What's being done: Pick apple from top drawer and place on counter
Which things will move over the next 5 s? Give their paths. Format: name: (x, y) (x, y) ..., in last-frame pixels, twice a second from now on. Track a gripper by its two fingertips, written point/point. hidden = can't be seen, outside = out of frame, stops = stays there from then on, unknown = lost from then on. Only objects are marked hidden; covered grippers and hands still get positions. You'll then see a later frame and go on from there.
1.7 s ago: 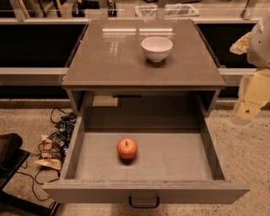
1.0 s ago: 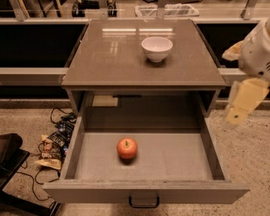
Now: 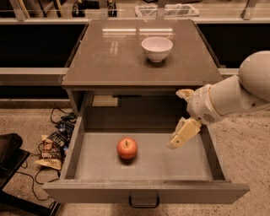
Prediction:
red apple: (127, 148) (127, 148) (127, 148) (127, 148) (127, 148) (126, 149) (123, 150) (121, 147) (121, 140) (117, 118) (113, 96)
robot gripper: (170, 147)/(177, 93) (163, 150)/(170, 99) (150, 155)/(157, 108) (135, 161)/(144, 116) (127, 166)/(138, 123) (123, 168)/(132, 130) (116, 163)/(123, 138) (114, 160)/(120, 135) (115, 152)/(119, 129) (111, 129)/(116, 107) (106, 105)/(113, 85)

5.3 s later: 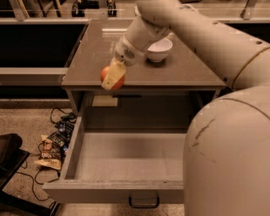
red apple: (113, 78) (113, 49) (110, 44) (106, 51) (101, 59) (102, 70) (102, 71) (102, 71) (101, 71) stops
robot gripper: (106, 86)/(113, 66) (106, 57)/(114, 37) (102, 52)/(111, 32) (97, 59)/(106, 41) (92, 66)/(101, 49) (92, 78)/(102, 61) (92, 79)/(102, 61) (92, 80)/(102, 60) (89, 80)/(102, 45) (86, 78)/(101, 27) (95, 77)/(107, 18)

